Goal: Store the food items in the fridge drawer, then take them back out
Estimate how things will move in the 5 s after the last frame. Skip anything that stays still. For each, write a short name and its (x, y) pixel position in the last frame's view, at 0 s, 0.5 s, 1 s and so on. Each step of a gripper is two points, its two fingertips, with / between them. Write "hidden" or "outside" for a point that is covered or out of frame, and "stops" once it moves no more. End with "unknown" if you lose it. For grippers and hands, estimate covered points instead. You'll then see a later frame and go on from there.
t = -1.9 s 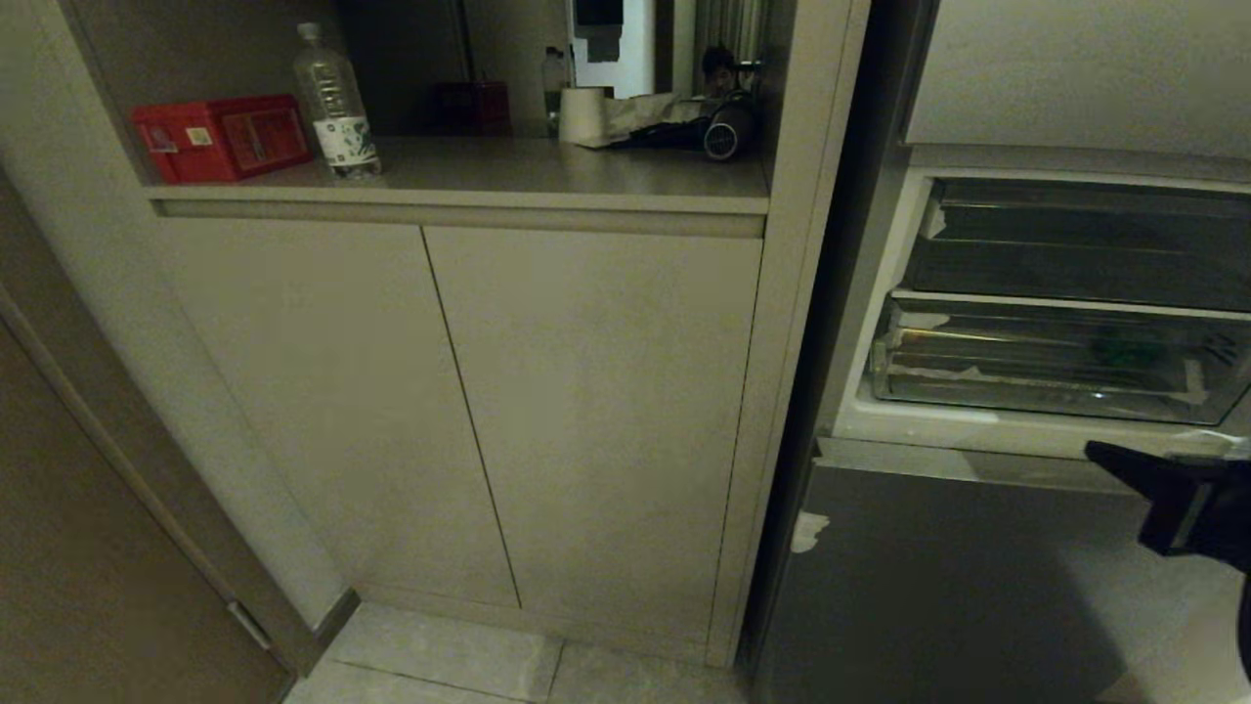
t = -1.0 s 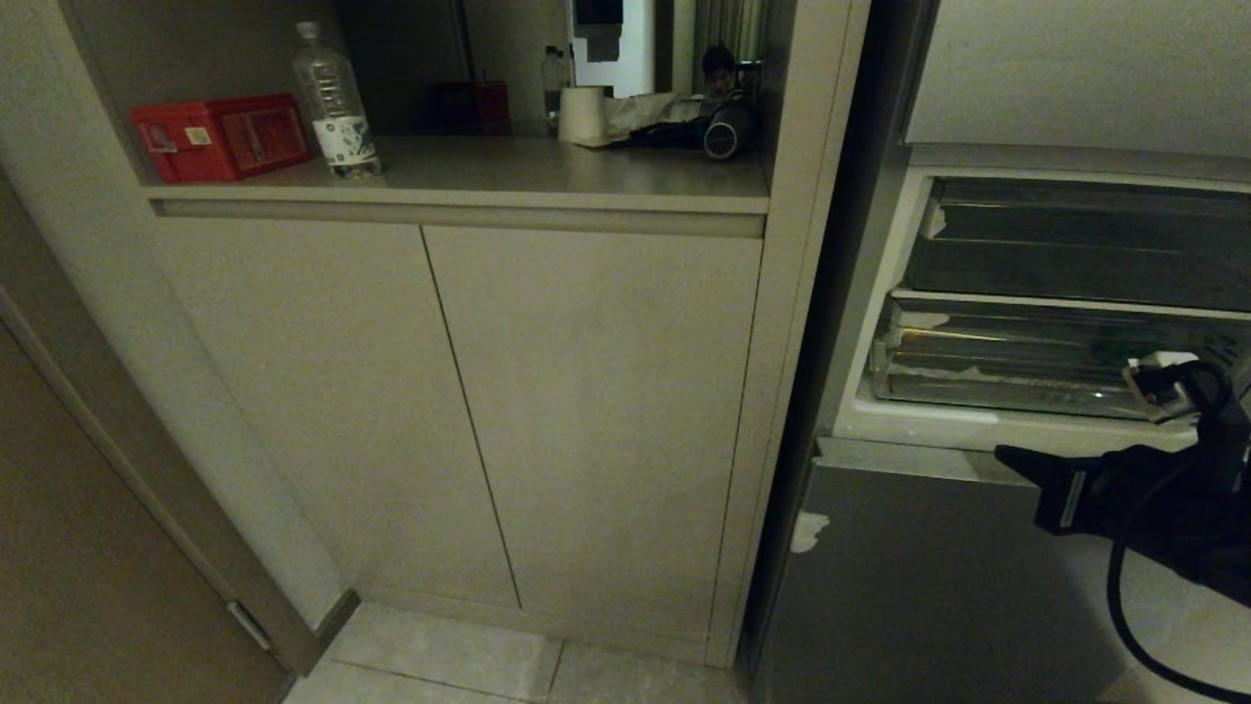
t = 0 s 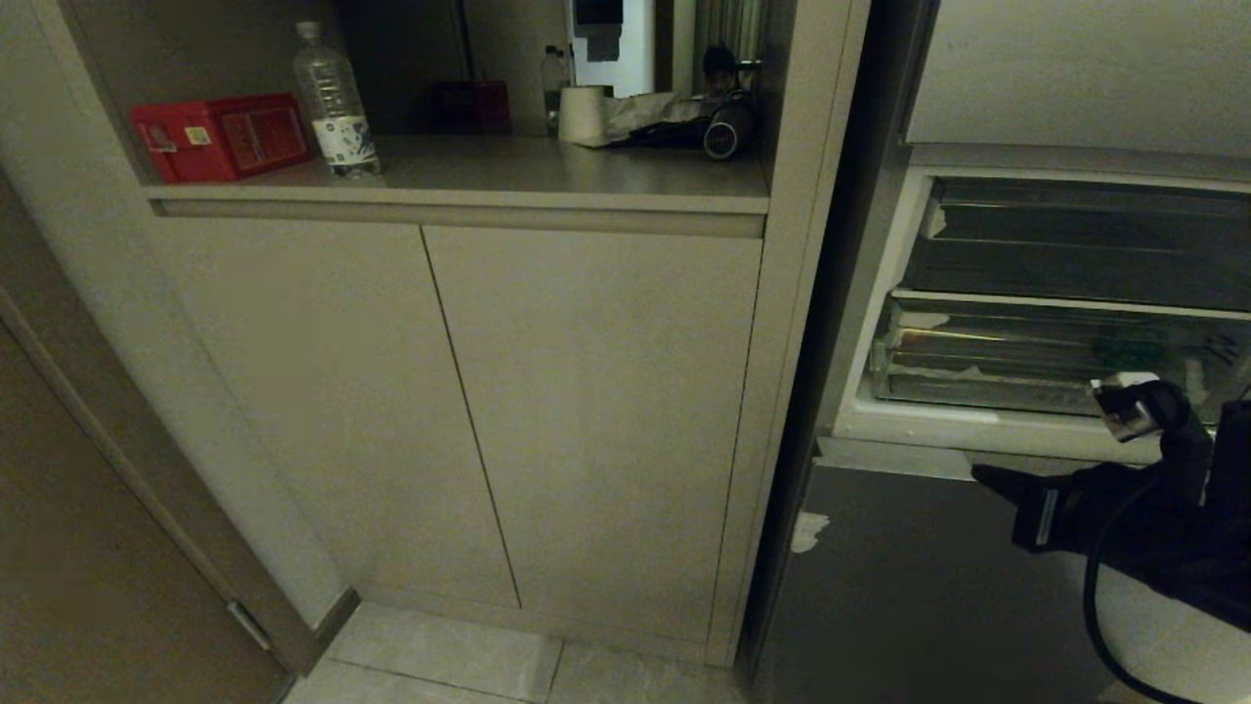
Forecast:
robot's right gripper: (958, 446)/(960, 446) (953, 437)/(955, 437) (954, 428)/(956, 428) (956, 429)/(958, 429) (962, 435)/(964, 435) (963, 438)/(965, 437) (962, 444)/(963, 444) (916, 432)/(946, 428) (863, 387)/(929, 384) (861, 348)/(943, 353) (865, 344)/(950, 352)

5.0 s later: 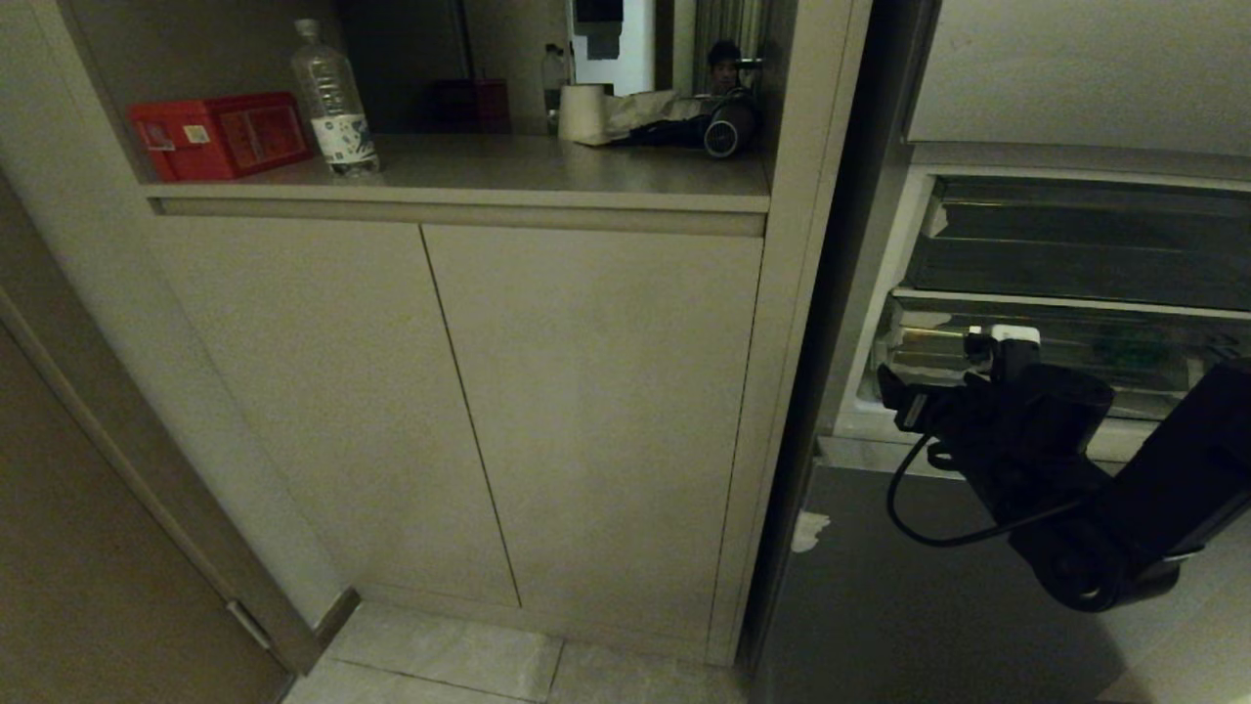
robot's right gripper: (865, 344)/(950, 352) (851, 330)/(933, 337) (847, 320)/(928, 328) (864, 312)/(948, 320) (866, 304)/(950, 312) (862, 308)/(945, 315) (851, 319)/(932, 323) (834, 326)/(910, 327) (832, 314)/(906, 317) (849, 323)/(926, 328) (865, 320)/(946, 326)

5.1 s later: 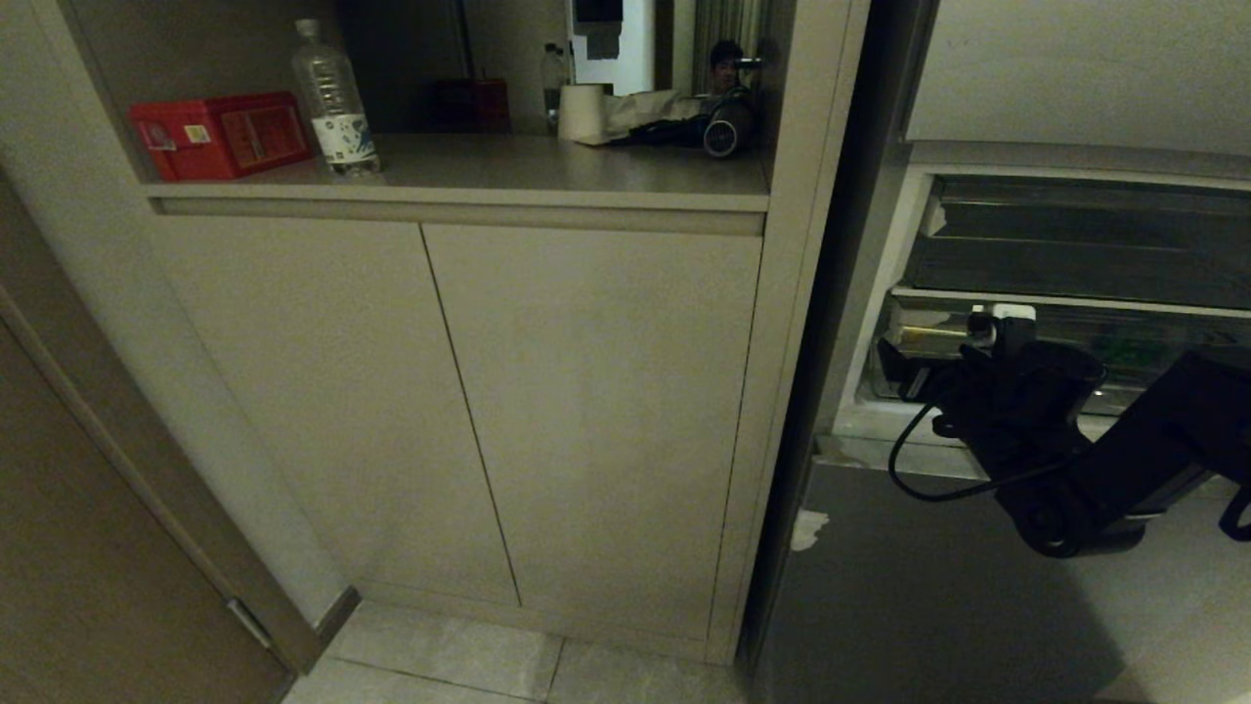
clear plastic fridge drawer: (1059, 360) (1059, 360) (1059, 360) (1059, 360) (1059, 360) (1064, 365) (1071, 379) stops
round golden bread bun: (915, 344) (915, 344) (915, 344) (915, 344) (915, 344) (921, 345) (930, 354) stops
dark green food item: (1128, 352) (1128, 352) (1128, 352) (1128, 352) (1128, 352) (1137, 357) (1157, 370) (1165, 374) hidden hidden hidden
robot's right gripper: (865, 318)/(946, 324) (860, 314)/(939, 321) (858, 309)/(935, 317) (874, 313)/(912, 316) (868, 315)/(871, 316) (877, 330)/(880, 330) (896, 353)/(913, 354) (896, 389)/(960, 393) (935, 346)/(1025, 355) (967, 283)/(1067, 294) (966, 293)/(1058, 301)

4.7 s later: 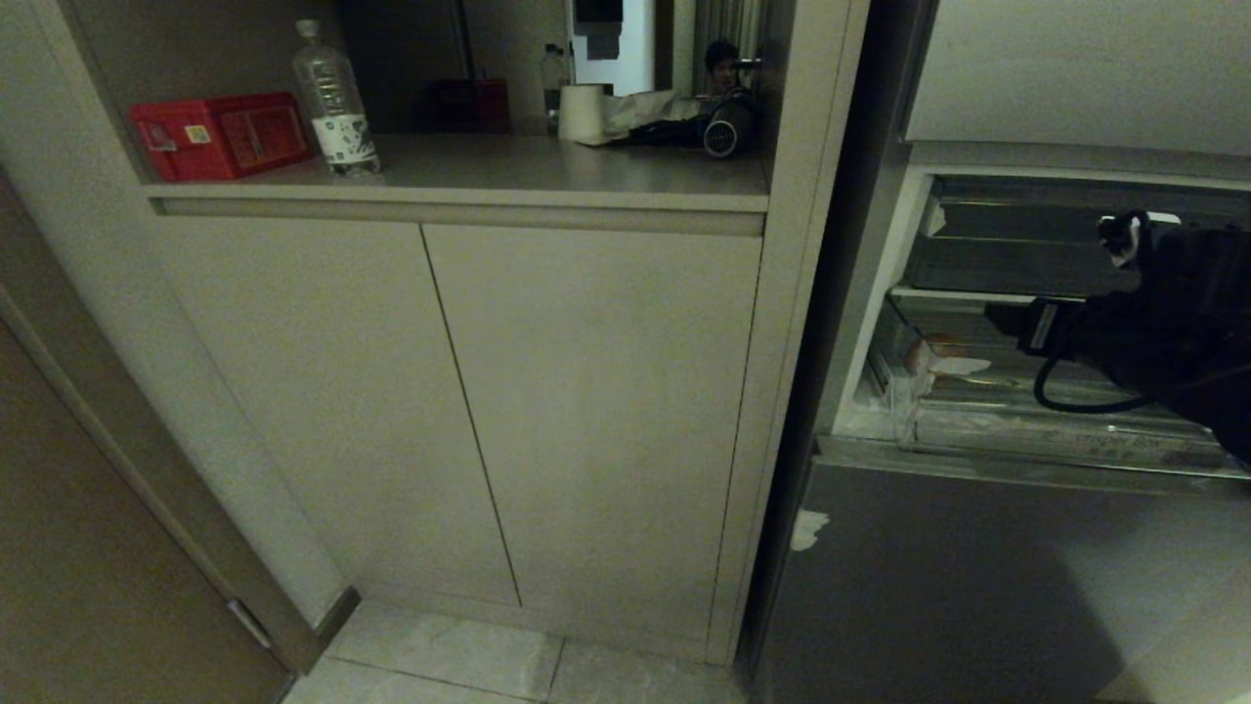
clear plastic fridge drawer: (1075, 385) (1076, 388) (1076, 391) (1077, 393) (1078, 395) (1082, 408) (1086, 418) (1089, 427) stops
round golden bread bun: (936, 358) (939, 361) (942, 363) (944, 366) (946, 368) (959, 386) (968, 399) (976, 411) stops
dark green food item: hidden hidden hidden (1179, 385) (1182, 387) (1206, 403) (1224, 416) (1238, 427) stops
robot's right gripper: (969, 282)/(1067, 293) (964, 303)/(1056, 311) (990, 326)/(1090, 333) (1010, 318)/(1117, 324) (999, 334)/(1102, 340) (1020, 362)/(1127, 369) (1049, 383)/(1162, 390) (1064, 402)/(1182, 411) (1069, 377)/(1187, 387) (1040, 370)/(1148, 385) (1046, 357)/(1108, 366)

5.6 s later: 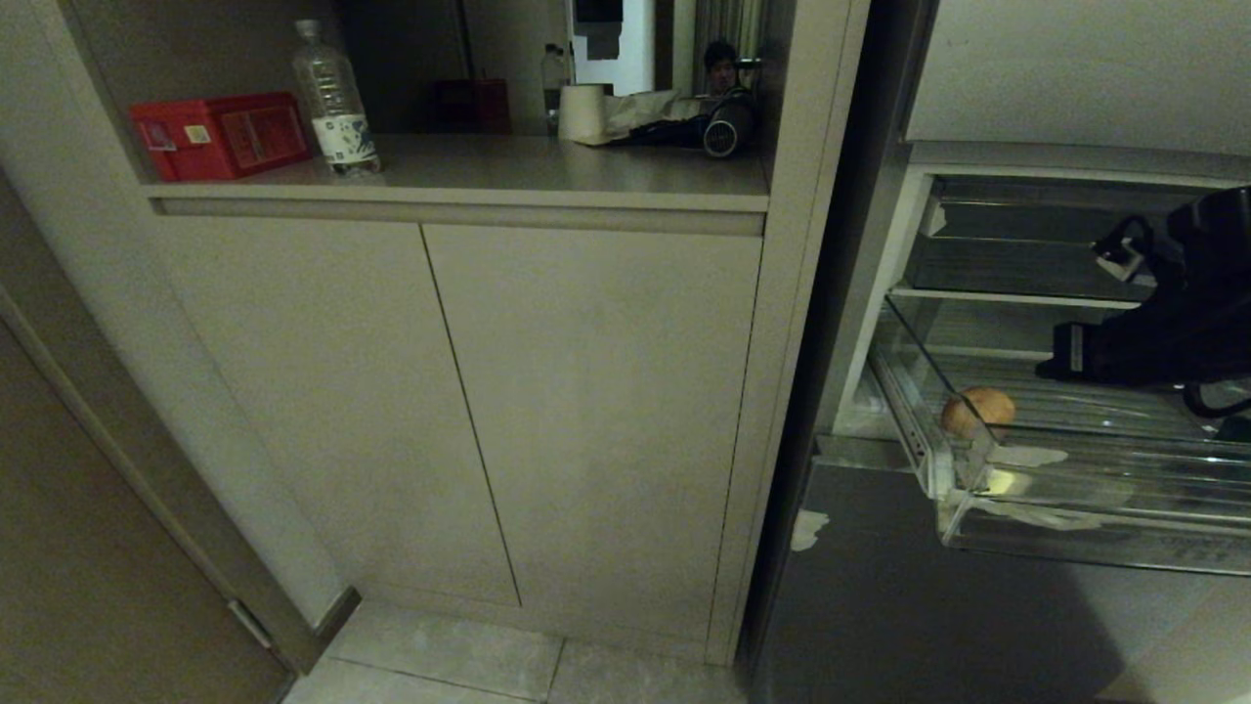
round golden bread bun: (979, 413) (979, 413) (979, 413) (983, 414) (995, 418) (1002, 420) (1000, 419) (1001, 414) (1024, 398) (1088, 383) (1184, 413)
robot's right gripper: (1019, 346)/(1020, 346) (964, 331)/(1017, 341) (934, 355)/(1007, 366) (925, 372)/(1005, 385) (932, 382)/(1015, 397) (934, 397)/(1019, 411) (930, 390)/(1015, 405) (942, 393)/(1001, 401) (961, 372)/(1013, 380) (1008, 349)/(1068, 358) (1104, 384)/(1182, 396)

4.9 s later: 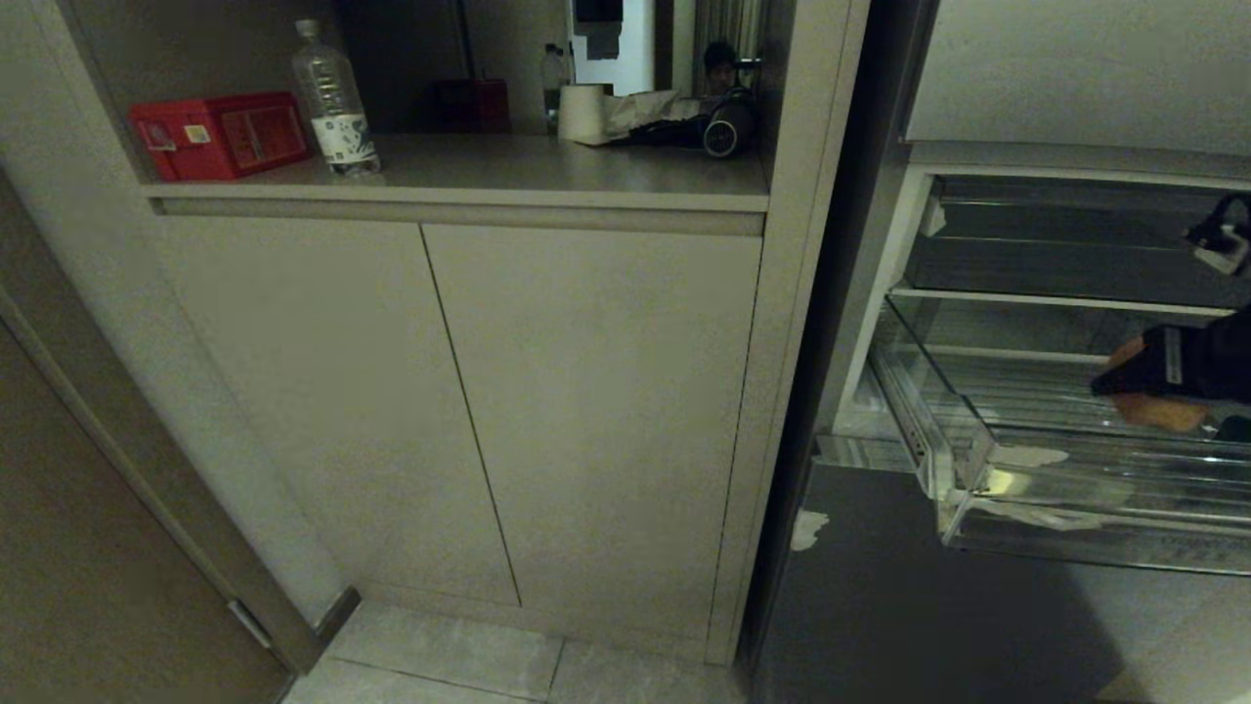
clear plastic fridge drawer: (1091, 430) (1086, 430) (1000, 413) (810, 384) (644, 378) (602, 383) stops
round golden bread bun: (1155, 385) (1227, 454) hidden hidden hidden hidden hidden hidden hidden hidden hidden
dark green food item: (1241, 428) hidden (1136, 404) (915, 354) (742, 331) (706, 332) stops
robot's right gripper: (1074, 361)/(1147, 372) (1195, 454)/outside outside outside outside outside outside outside outside outside outside

